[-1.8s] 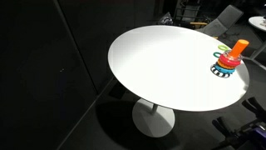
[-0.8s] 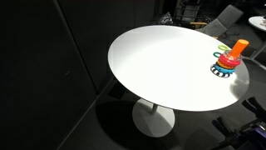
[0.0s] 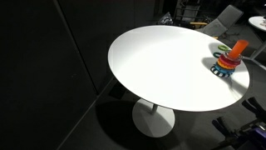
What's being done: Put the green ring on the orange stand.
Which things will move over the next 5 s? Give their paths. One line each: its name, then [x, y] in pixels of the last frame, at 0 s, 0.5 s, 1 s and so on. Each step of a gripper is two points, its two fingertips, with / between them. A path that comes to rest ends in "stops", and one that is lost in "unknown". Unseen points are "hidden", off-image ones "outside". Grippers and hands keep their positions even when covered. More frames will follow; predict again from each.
gripper: outside [264, 13]/[251, 14] [250, 24]/[237, 26] [242, 36]/[229, 38] [241, 38]/[228, 40] [240, 39]/[227, 41] [236, 42]/[224, 43] [230, 47]/[218, 48] [227, 50]/[215, 52] [225, 51]/[214, 53] [224, 52]/[213, 54]

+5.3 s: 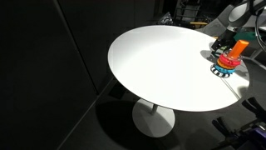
dark green ring: [217, 55] [217, 55] [218, 55] [219, 51] [224, 40] [232, 39] [240, 38] [248, 36] [245, 38] [243, 39] [242, 40]
gripper: [224, 53]/[213, 54] [223, 54]/[212, 55] [221, 54]/[213, 55] [221, 51]/[213, 51] [227, 40]/[218, 41] [237, 37]/[229, 38] [245, 36]/[238, 38] [249, 36]/[243, 38] [245, 38]/[239, 41] [240, 38]/[234, 42] [242, 38]/[235, 42]

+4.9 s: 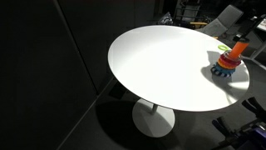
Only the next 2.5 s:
dark green ring: [241, 40] [244, 41] [246, 42] [246, 45] [241, 49] [237, 53]
gripper: [241, 38]/[235, 42] [244, 39]/[237, 42] [245, 40]/[239, 43] [248, 43]/[241, 46] [252, 42]/[244, 46] [262, 38]/[255, 42]

